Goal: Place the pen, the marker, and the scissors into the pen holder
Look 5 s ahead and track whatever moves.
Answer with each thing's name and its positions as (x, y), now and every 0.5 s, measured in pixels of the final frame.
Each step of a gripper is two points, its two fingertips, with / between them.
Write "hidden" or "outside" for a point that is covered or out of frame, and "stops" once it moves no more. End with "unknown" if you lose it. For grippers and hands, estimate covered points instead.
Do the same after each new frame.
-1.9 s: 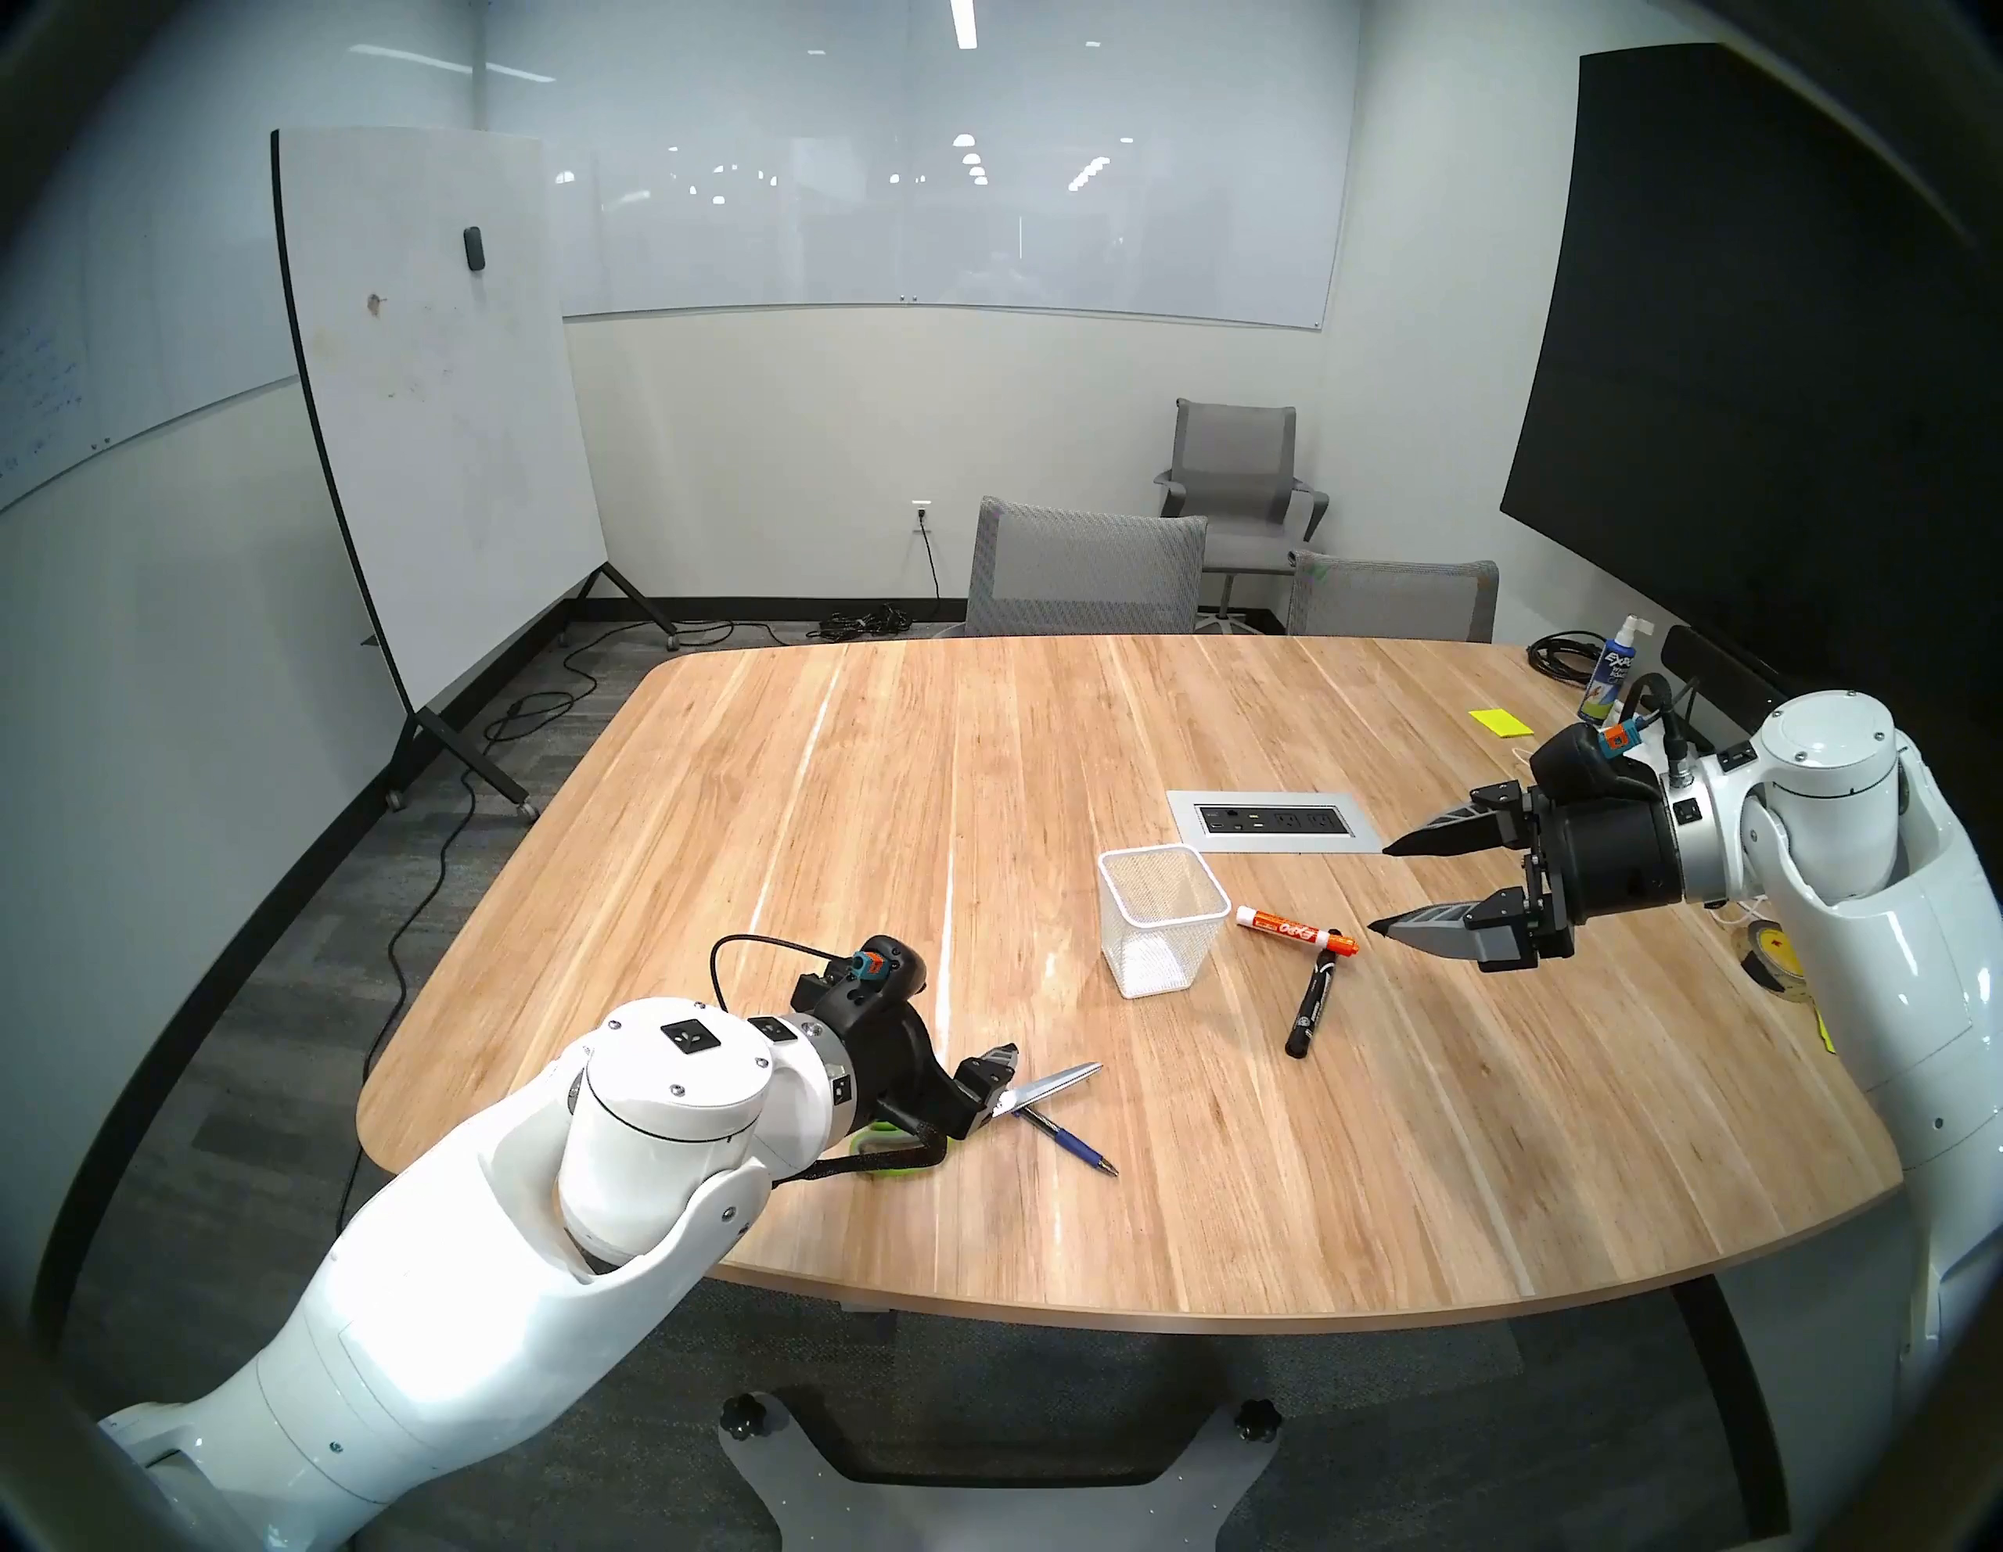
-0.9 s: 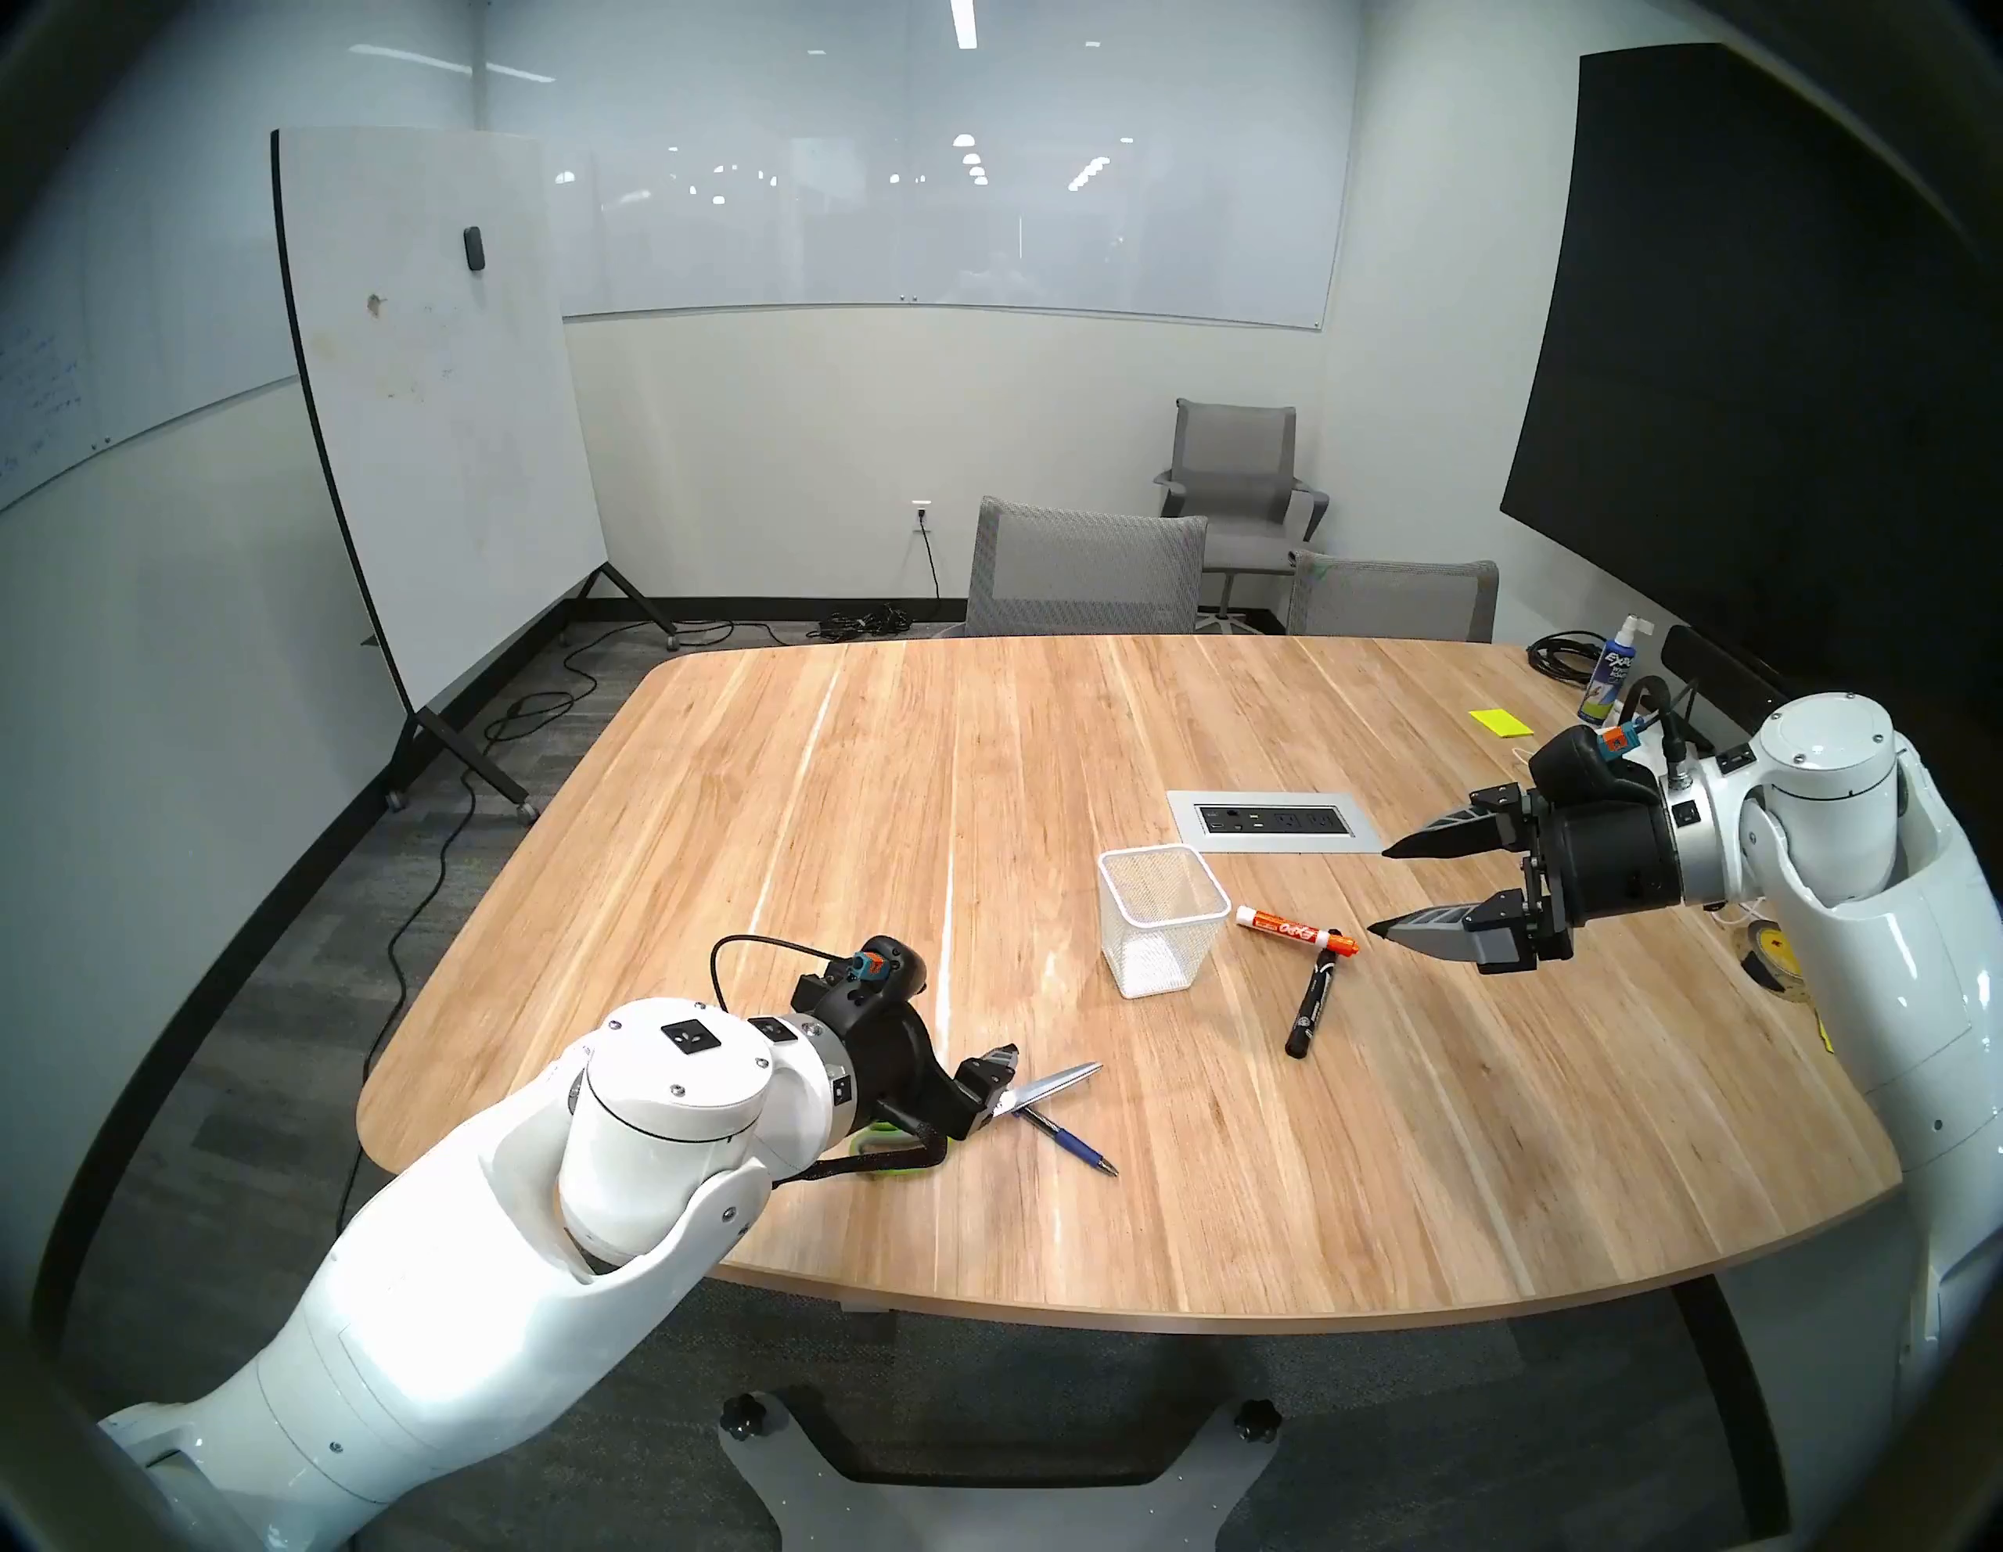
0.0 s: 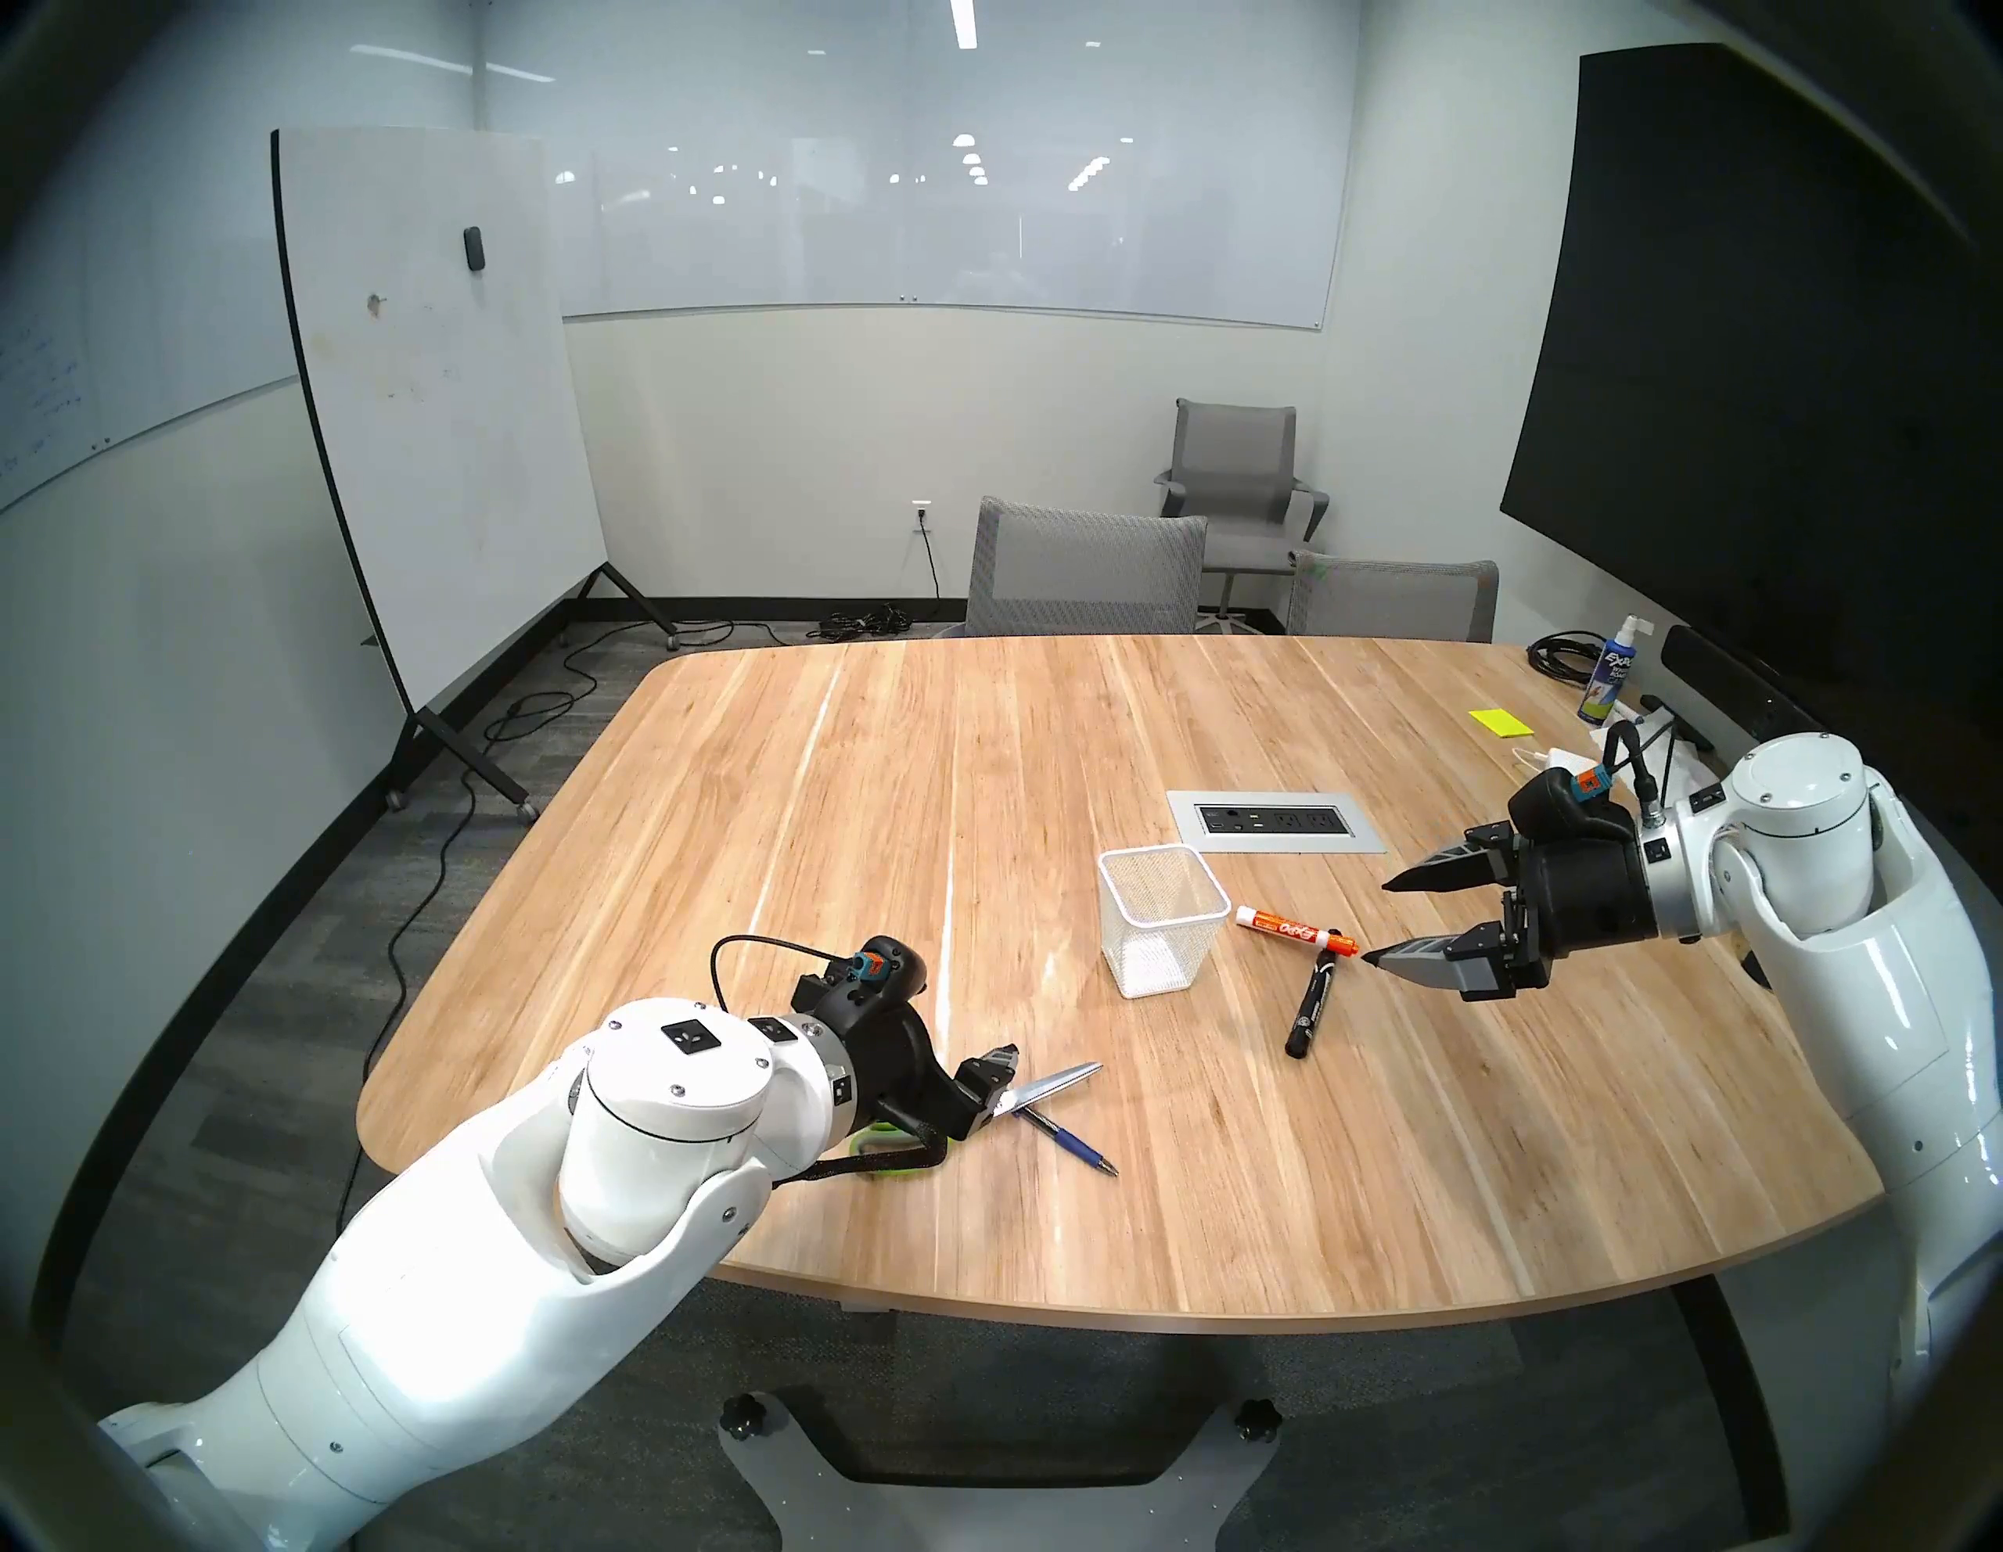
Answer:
robot's right gripper: (1391, 889)/(1372, 957) (1383, 912)/(1360, 980) (1382, 928)/(1355, 993) (1370, 921)/(1341, 978) (1342, 906)/(1309, 958) (1333, 901)/(1296, 950) (1339, 892)/(1299, 937) (1337, 908)/(1299, 953) stops

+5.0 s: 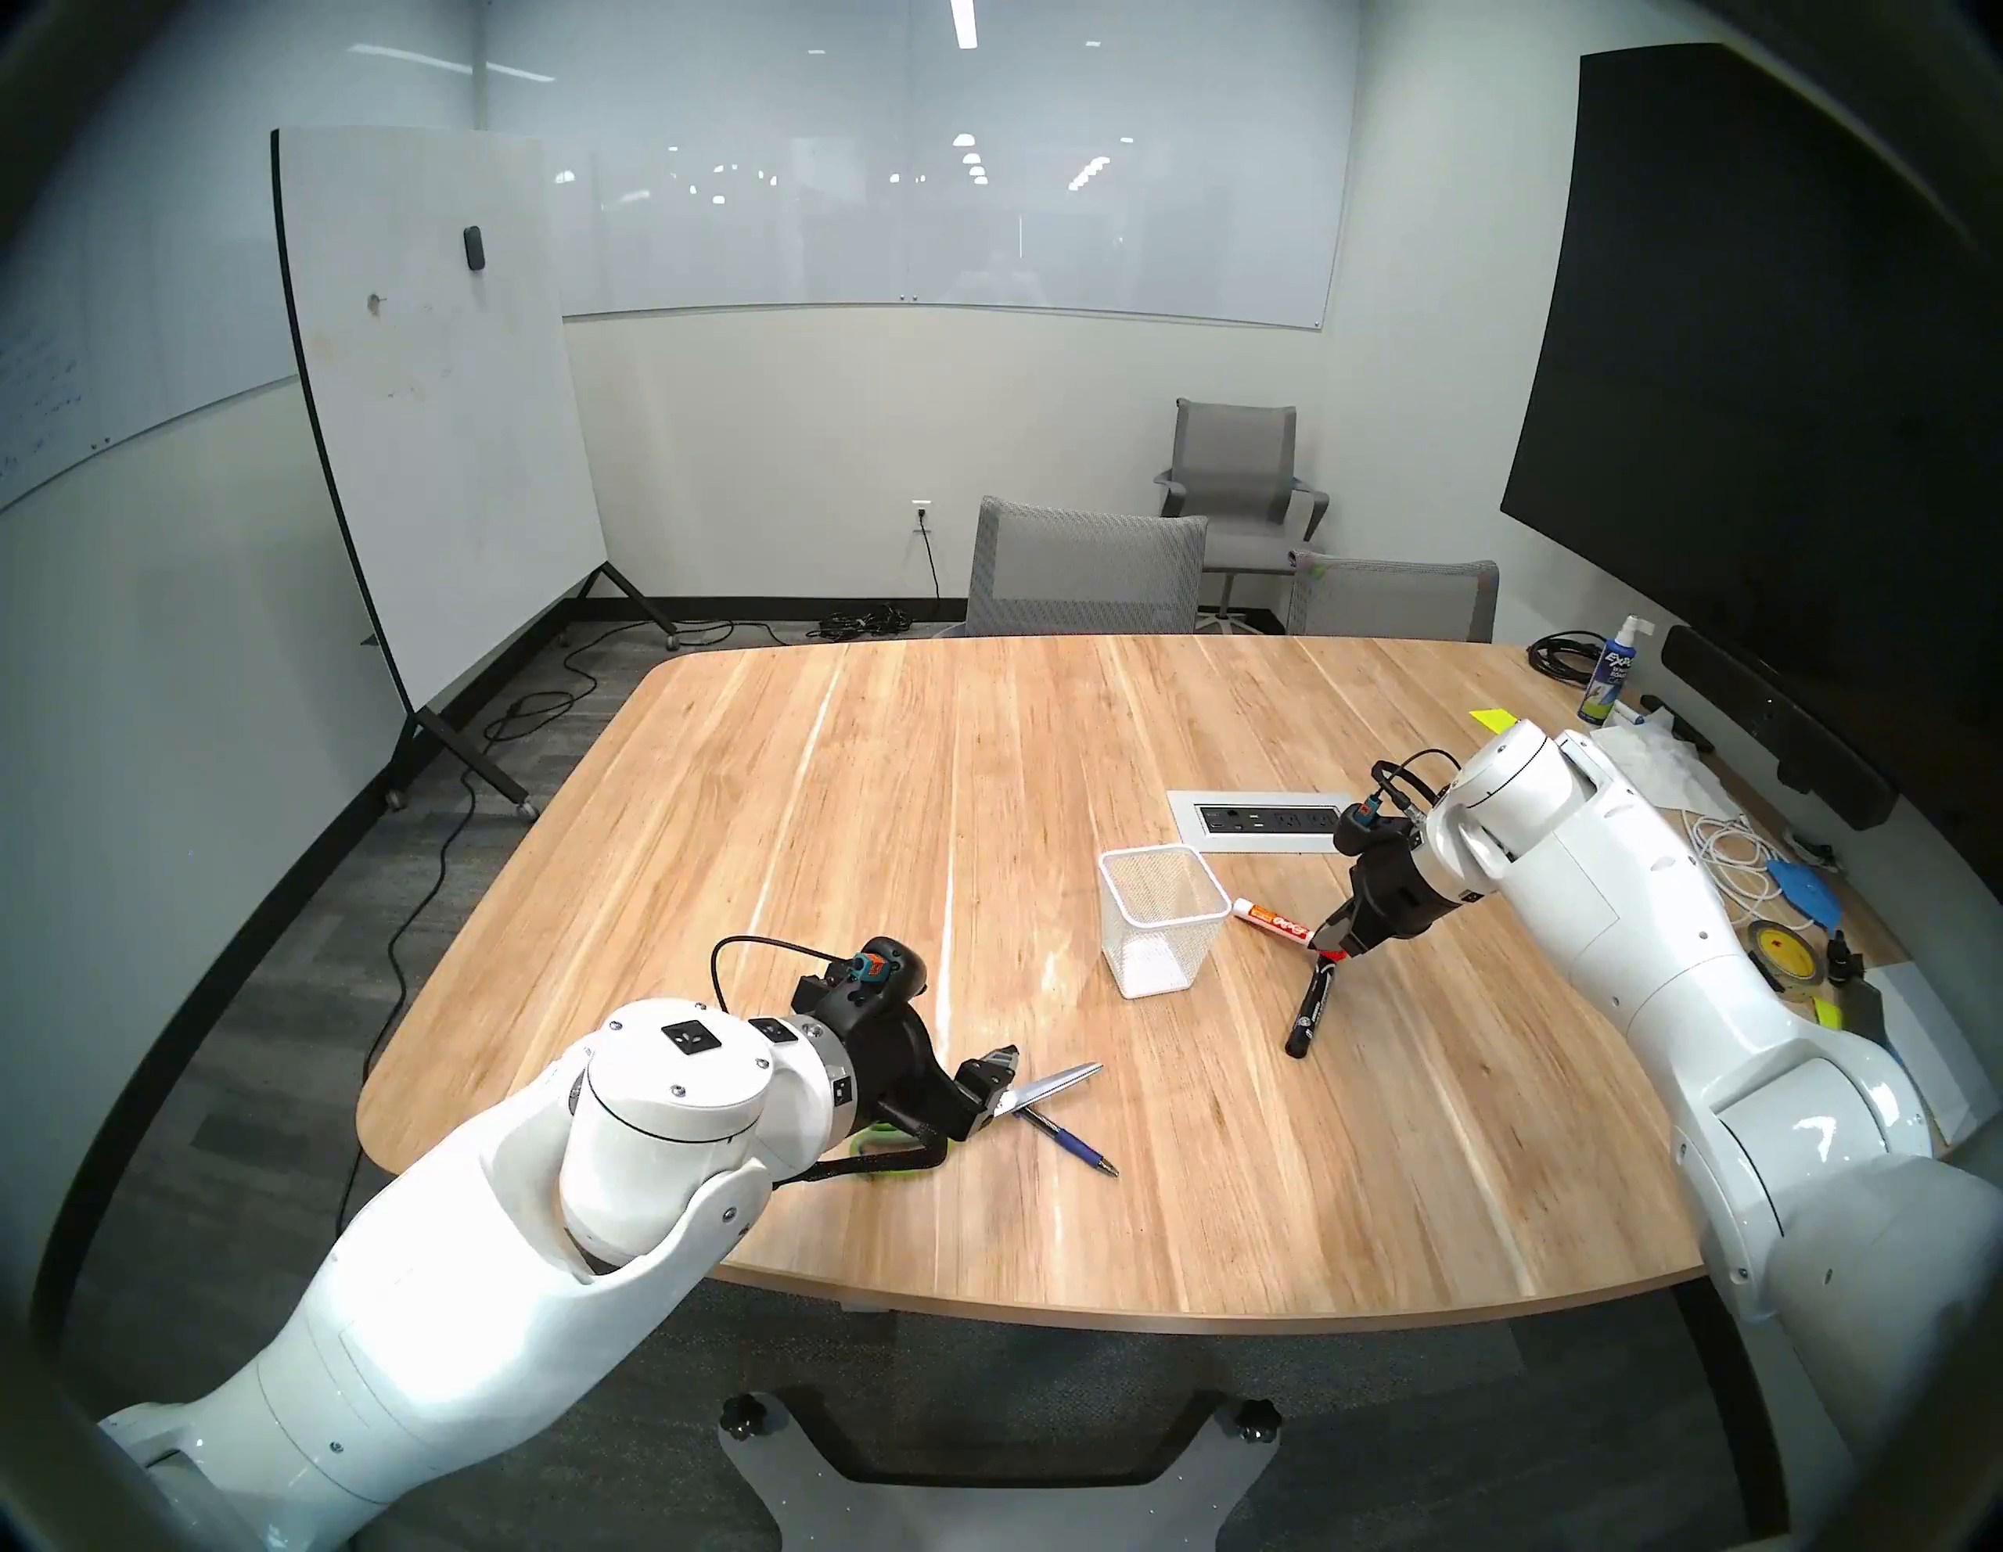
robot's right gripper: (1335, 918)/(1301, 960) (1323, 928)/(1313, 940) (1328, 933)/(1319, 943) (1336, 928)/(1316, 954) (1340, 928)/(1317, 958) (1342, 939)/(1318, 968) (1338, 941)/(1319, 964) (1340, 944)/(1323, 965) (1340, 952)/(1323, 972) (1332, 950)/(1327, 957) (1340, 938)/(1337, 943)

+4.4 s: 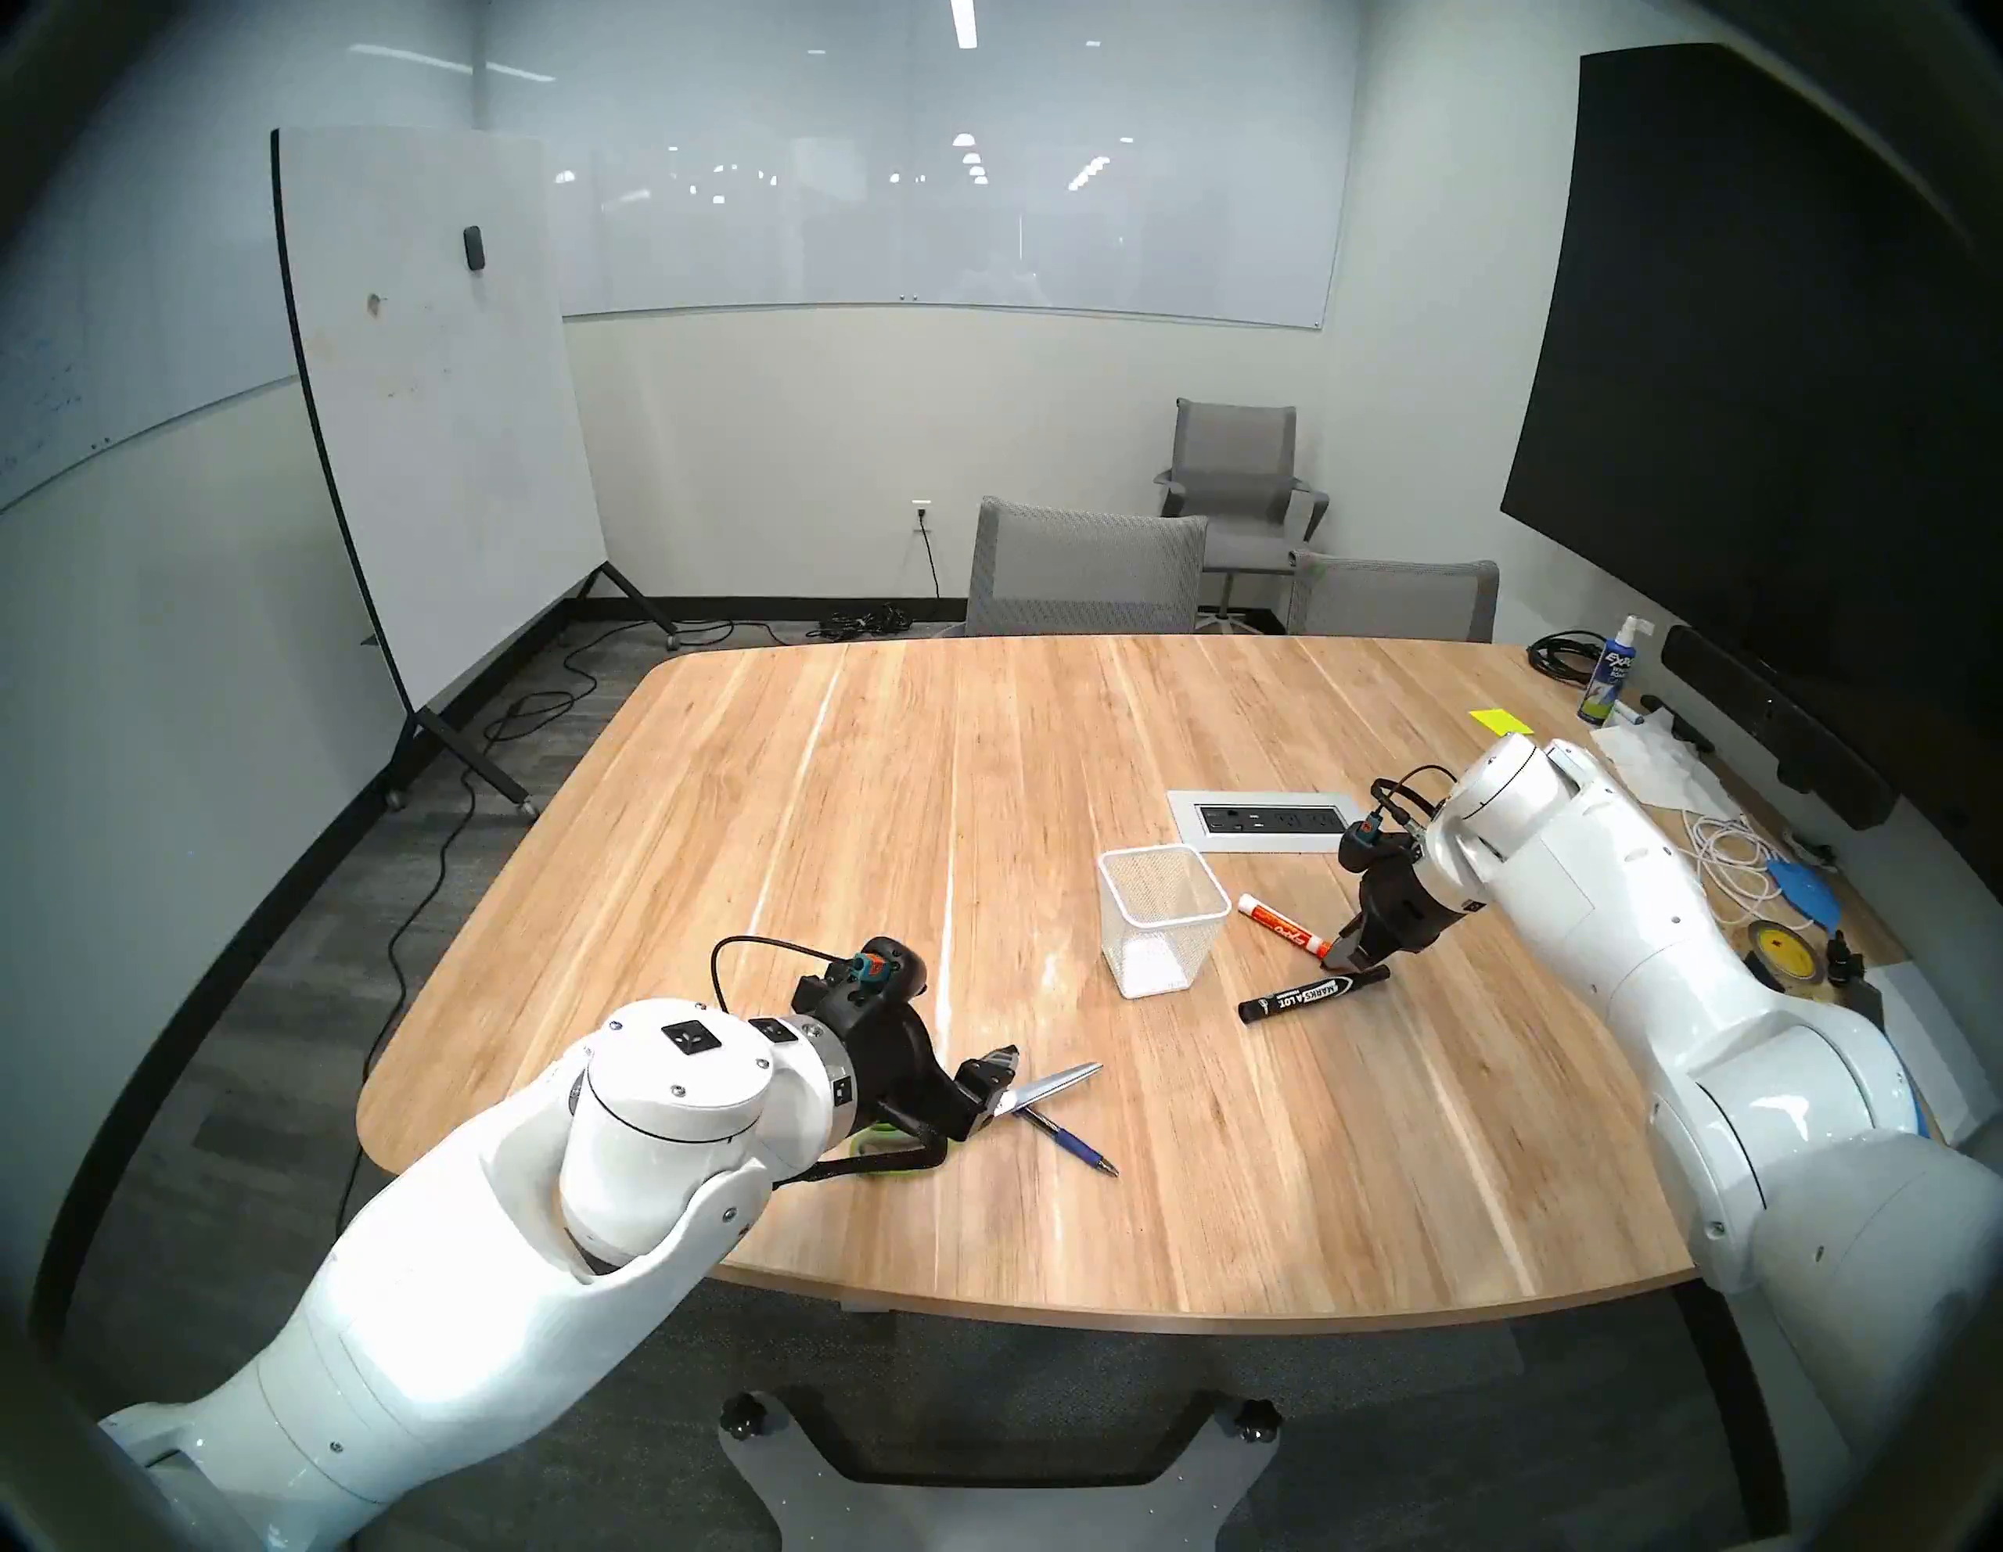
orange marker: (1293, 932) (1304, 903) (1315, 874) (1328, 852) (1348, 855) (1367, 858) (1385, 864) (1396, 882) (1393, 899) (1390, 916) (1386, 932)
robot's left gripper: (930, 986)/(1012, 1043) (930, 986)/(1013, 1043) (930, 986)/(1013, 1043) (930, 986)/(1013, 1043) (930, 986)/(1013, 1044) (930, 986)/(1013, 1044) (930, 986)/(1013, 1044) (935, 990)/(1017, 1050) (970, 954)/(1049, 1023) (1007, 904)/(1087, 974) (1069, 908)/(1145, 983)
robot's right gripper: (1333, 952)/(1328, 959) (1338, 942)/(1335, 947) (1354, 919)/(1350, 924) (1371, 876)/(1369, 882) (1409, 870)/(1408, 877) (1428, 861)/(1428, 869) (1436, 886)/(1437, 894) (1448, 899)/(1450, 909) (1454, 905)/(1456, 914) (1445, 936)/(1447, 945) (1440, 945)/(1443, 954)

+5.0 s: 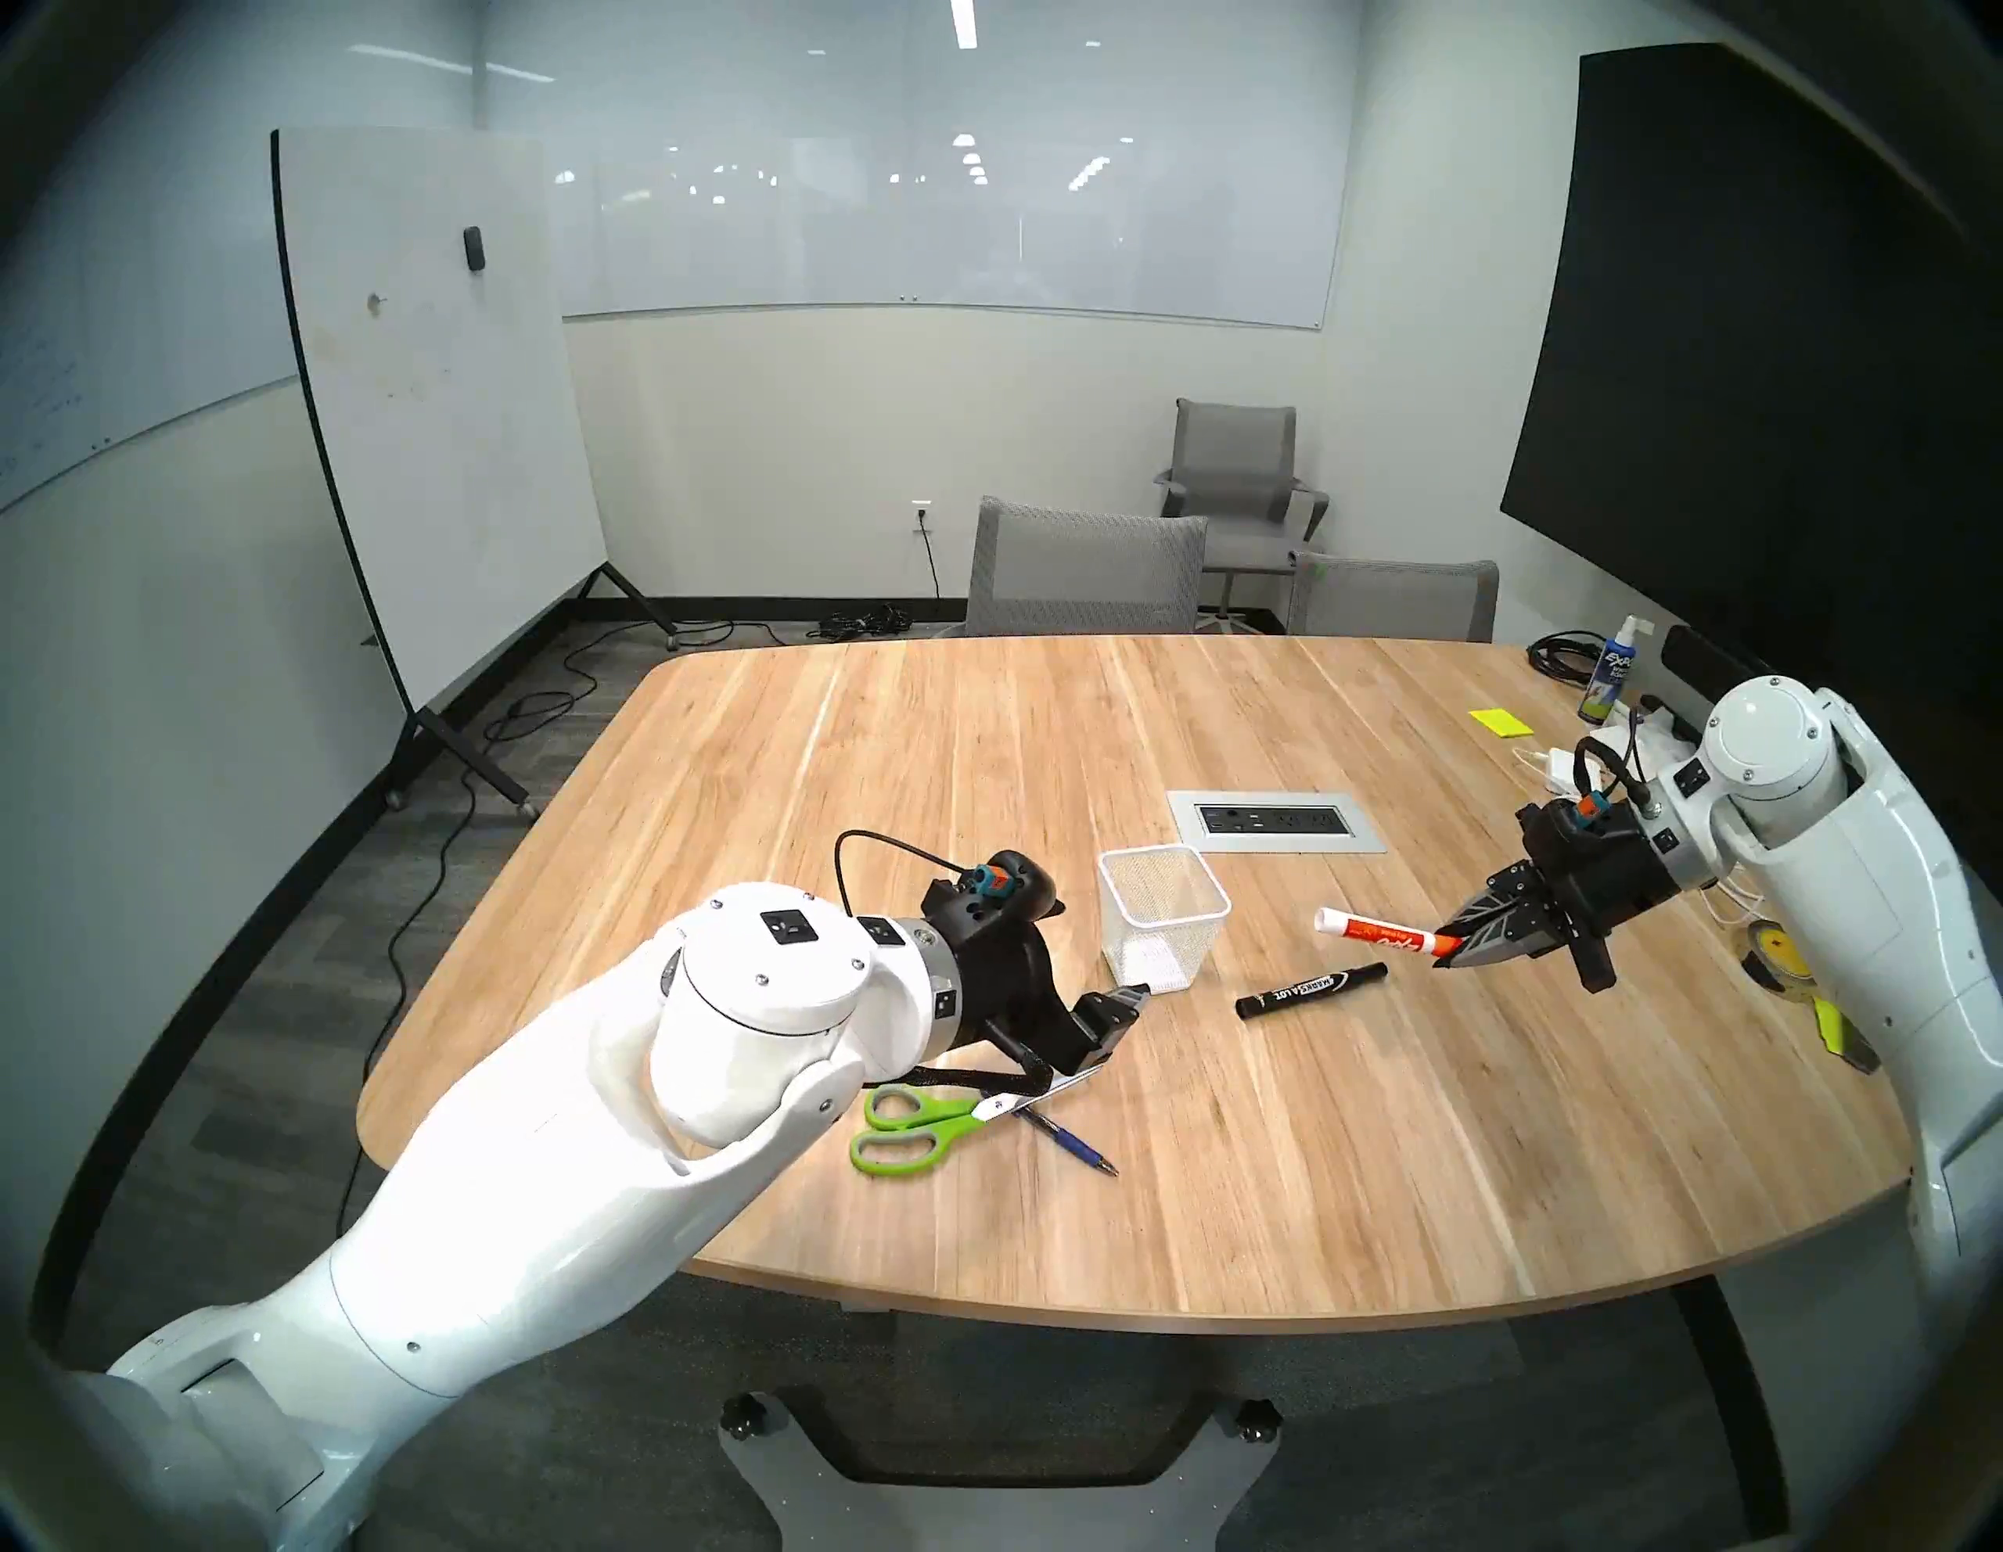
orange marker: (1386, 932) (1383, 953) (1380, 973) (1373, 993) (1359, 1007) (1348, 1016) (1361, 1012) (1391, 999) (1424, 989) (1433, 991) (1396, 1014)
robot's left gripper: (1069, 908)/(1145, 983) (1134, 913)/(1203, 995) (1166, 928)/(1222, 1014) (1202, 928)/(1251, 1013) (1233, 942)/(1275, 1025) (1263, 947)/(1304, 1029) (1298, 954)/(1340, 1033) (1321, 972)/(1361, 1052) (1333, 974)/(1373, 1055) (1345, 954)/(1385, 1038) (1300, 943)/(1341, 1032)
robot's right gripper: (1440, 945)/(1443, 954) (1438, 953)/(1441, 962) (1442, 972)/(1445, 981) (1425, 987)/(1429, 996) (1408, 996)/(1412, 1005) (1402, 1007)/(1406, 1015) (1392, 1000)/(1396, 1009) (1440, 974)/(1444, 984) (1477, 980)/(1482, 990) (1492, 985)/(1497, 995) (1450, 1009)/(1454, 1017)

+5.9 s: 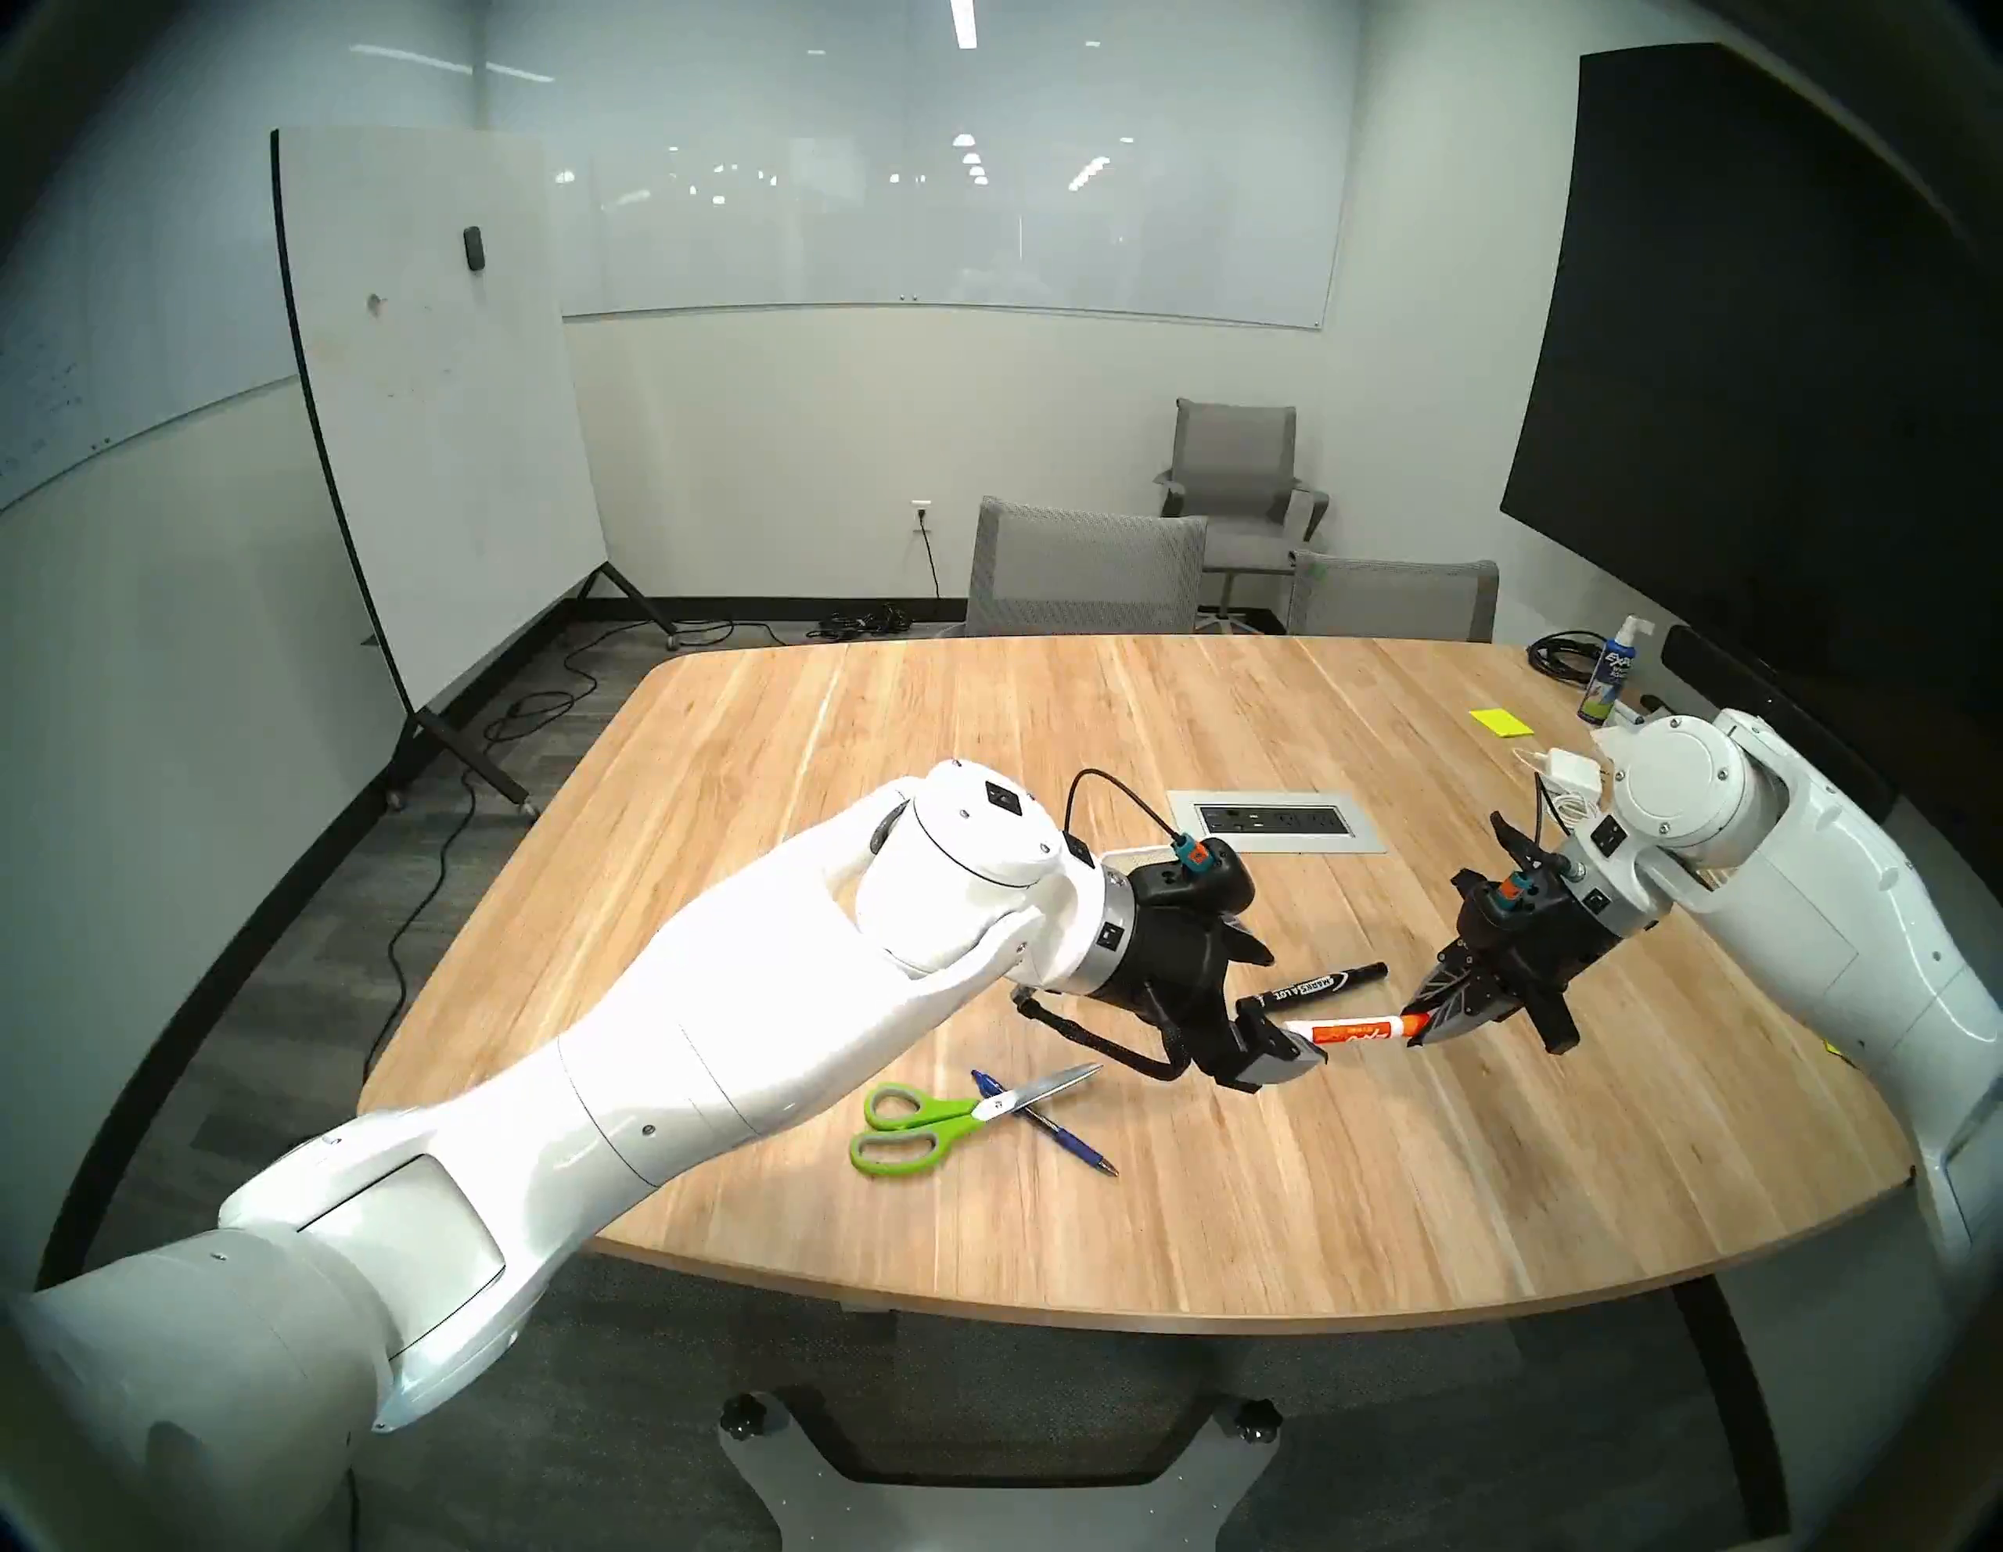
robot's left gripper: (1275, 962)/(1323, 1050) (1278, 972)/(1322, 1056) (1280, 998)/(1321, 1081) (1290, 996)/(1332, 1078) (1293, 1007)/(1334, 1086) (1299, 1013)/(1340, 1089) (1291, 1018)/(1334, 1091) (1300, 1014)/(1344, 1085) (1312, 1025)/(1345, 1080) (1326, 1044)/(1343, 1073) (1330, 1050)/(1339, 1066)

